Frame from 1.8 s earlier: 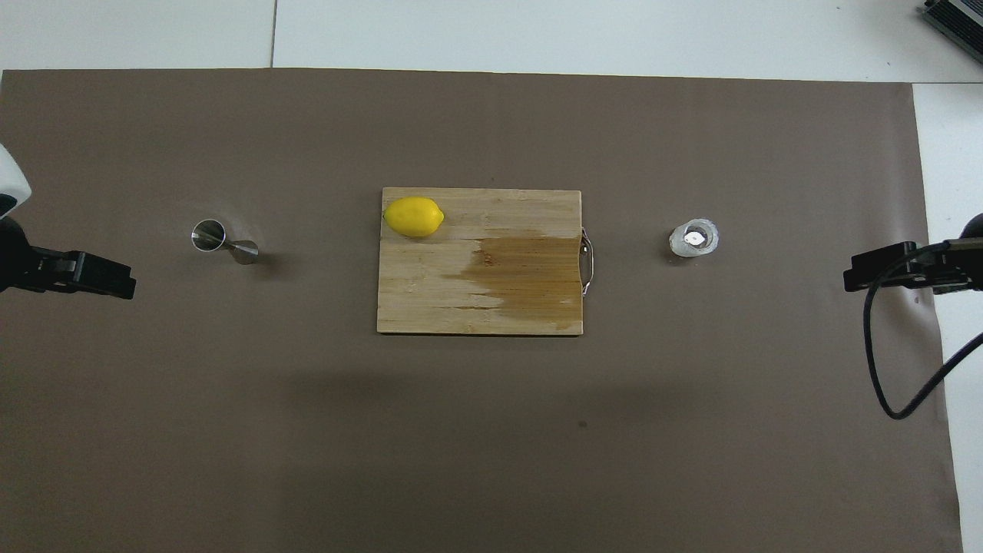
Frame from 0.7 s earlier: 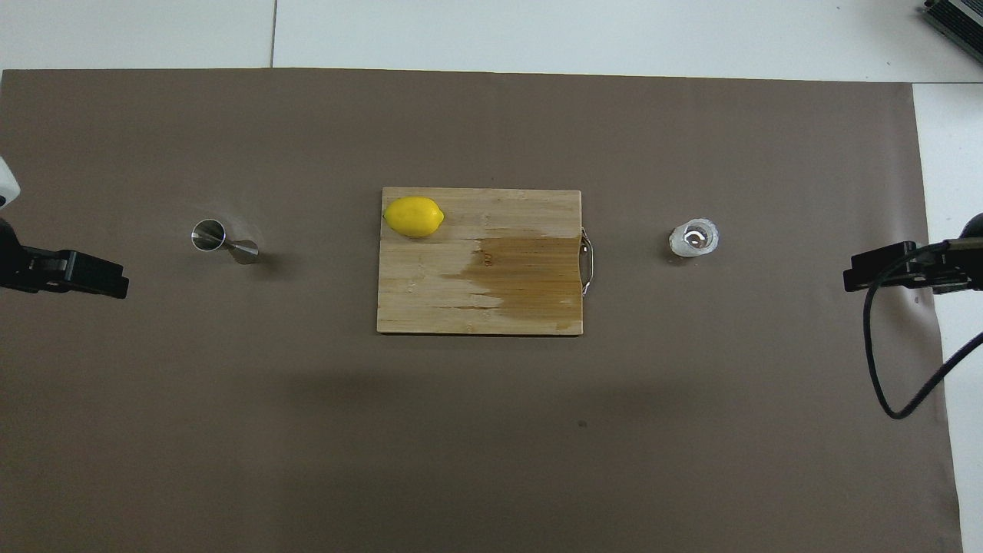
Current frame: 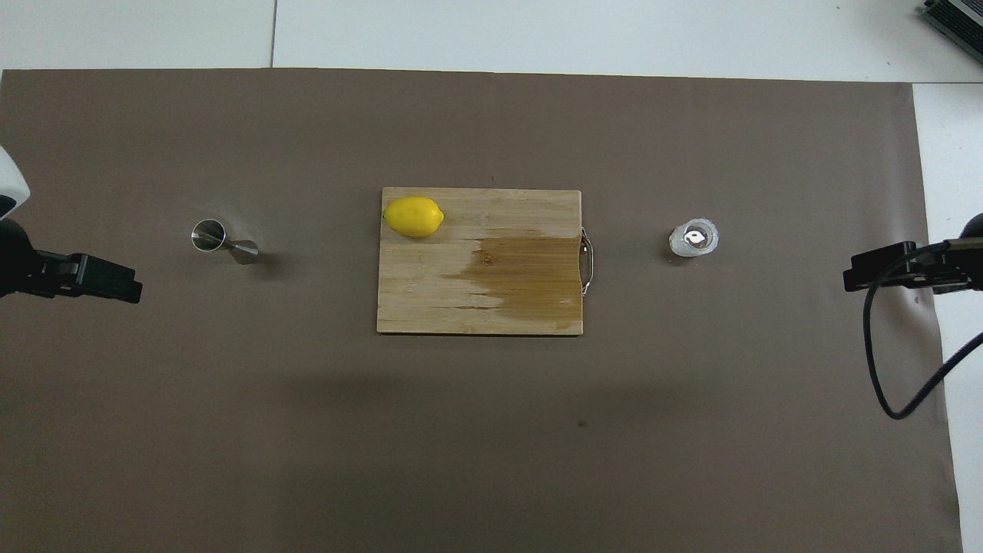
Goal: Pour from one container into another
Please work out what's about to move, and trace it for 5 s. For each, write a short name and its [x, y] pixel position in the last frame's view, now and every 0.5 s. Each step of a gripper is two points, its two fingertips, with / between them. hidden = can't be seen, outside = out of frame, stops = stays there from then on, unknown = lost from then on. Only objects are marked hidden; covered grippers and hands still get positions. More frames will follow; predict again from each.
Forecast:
robot's left gripper: [130, 292]/[49, 288] [174, 289]/[115, 312] [176, 279]/[134, 326] [187, 270]/[151, 329] [196, 229]/[169, 290] [181, 198]/[165, 260] [194, 196]/[181, 256] [204, 201]/[191, 259] [211, 209]/[197, 266] stops

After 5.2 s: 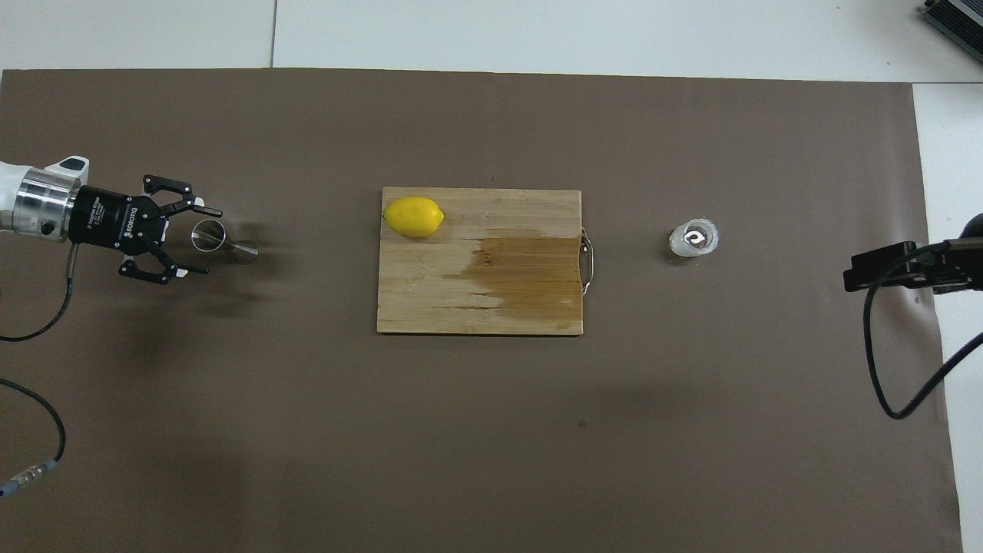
metal jigger: [224, 241] [224, 242] [224, 244] [228, 243] [261, 236] [351, 229] [437, 220] [489, 221] [510, 230] [519, 242] [521, 247]
robot's left gripper: [217, 214]/[204, 269] [220, 221]/[209, 265] [222, 228]/[215, 259] [225, 230]/[217, 261] [259, 220]/[247, 252] [356, 214]/[342, 248] [452, 196]/[445, 231] [504, 206]/[505, 238] [513, 211]/[520, 242] [525, 225]/[534, 255] [519, 221]/[530, 260]

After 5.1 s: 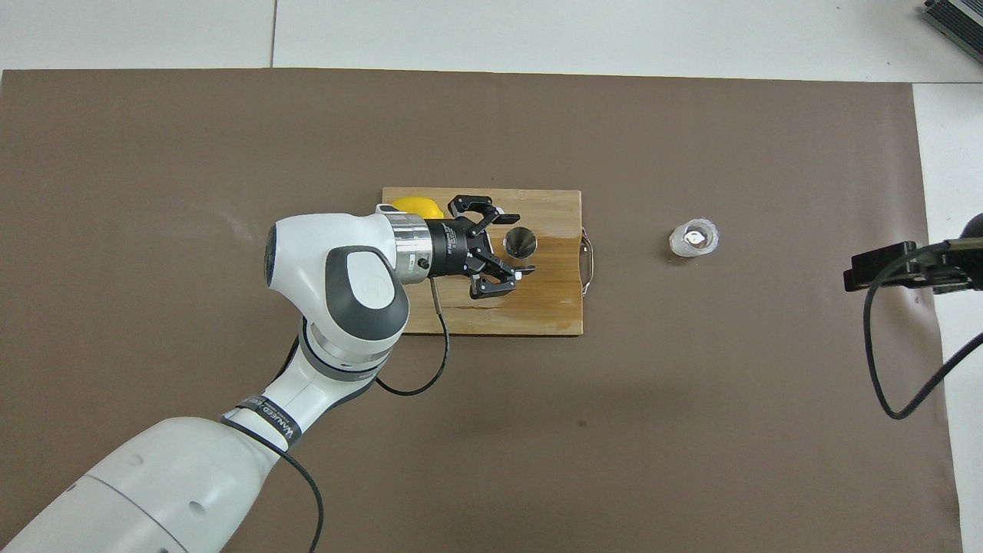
robot's left gripper: [516, 218]/[530, 263] [521, 209]/[535, 266] [465, 205]/[462, 270] [412, 227]/[385, 289] [379, 247]/[325, 281] [304, 250]/[236, 249] [254, 255]/[176, 249] [183, 250]/[100, 247] [158, 246]/[73, 241] [150, 229]/[66, 225] [144, 232]/[61, 229]
robot's right gripper: [935, 284]/[852, 281] [934, 291]/[850, 293] [947, 270]/[890, 317] [924, 228]/[896, 296] [828, 217]/[820, 275] [758, 221]/[755, 272] [730, 206]/[728, 258] [714, 207]/[712, 258] [696, 208]/[692, 258] [687, 218]/[684, 267] [684, 221]/[681, 253]

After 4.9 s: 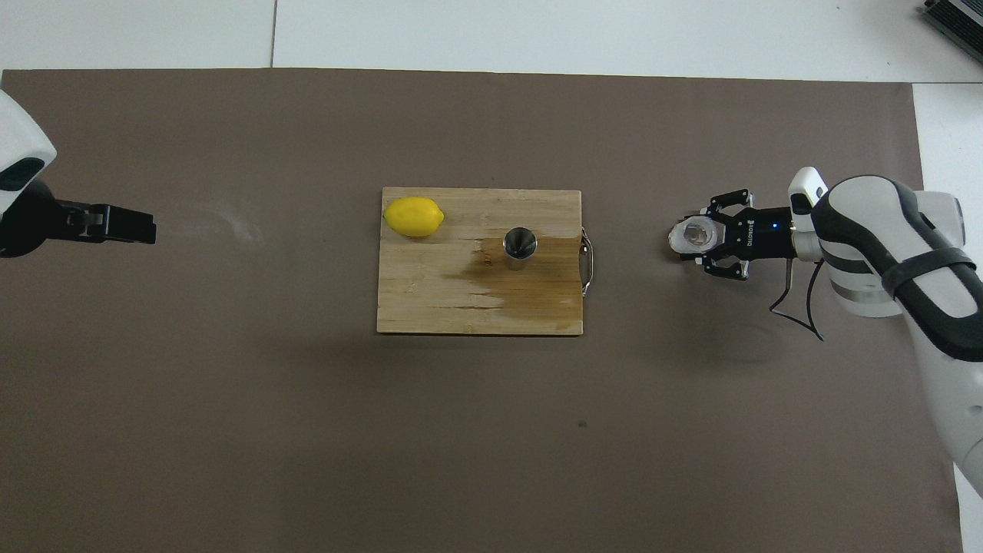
small clear glass: [693, 235] [679, 229] [646, 209] [604, 211] [566, 218] [553, 227] [545, 232] [542, 235] stops
robot's left gripper: [146, 232]/[62, 228] [129, 233]/[45, 233] [134, 235]/[51, 234] [134, 239]/[51, 238] [123, 258]/[37, 257] stops
robot's right gripper: [686, 220]/[682, 255] [673, 221]/[670, 248] [640, 199]/[636, 229] [606, 202]/[599, 233] [570, 208]/[563, 240] [569, 213]/[564, 245] stops

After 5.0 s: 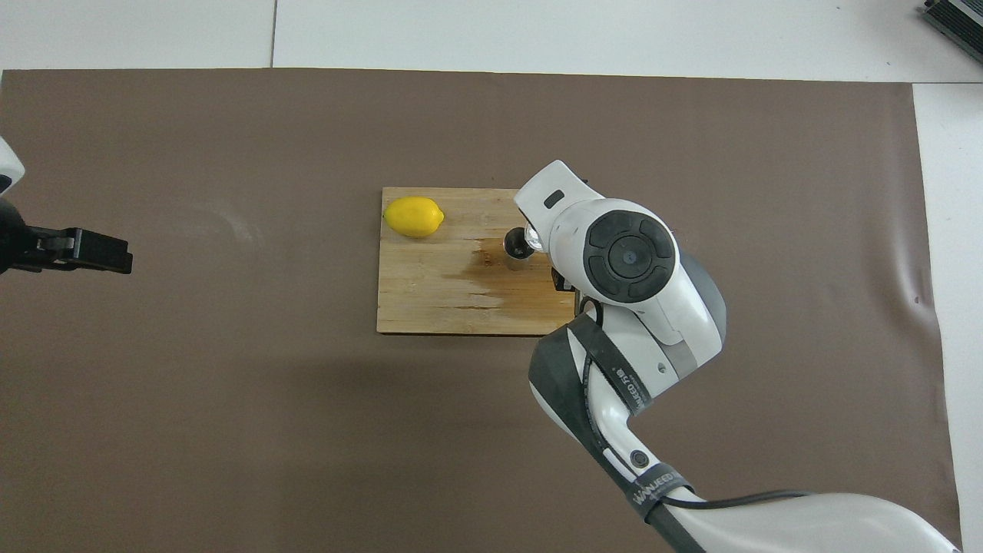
small clear glass: [539, 238] [533, 241] [537, 240] [538, 240] [545, 233] [596, 224] [657, 215] [704, 219] [711, 252] stops
robot's right gripper: [562, 213]/[559, 245] [554, 216]/[551, 249] [558, 217]/[555, 249] [559, 220]/[554, 252] [564, 217]/[557, 249] [580, 205]/[572, 237] [652, 181]/[643, 212] [710, 209]/[704, 238] [705, 245]/[702, 272] [711, 229]/[705, 278] [730, 232]/[719, 285]

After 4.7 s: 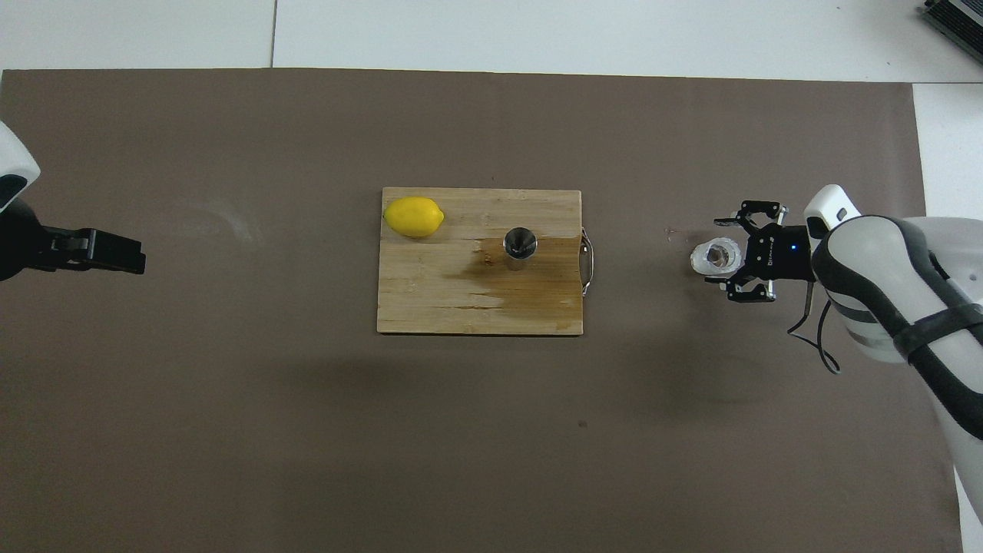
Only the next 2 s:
robot's right gripper: [716, 224]/[708, 277] [746, 236]/[730, 287] [787, 259]/[755, 297] [849, 299]/[788, 311] [948, 297]/[867, 297]

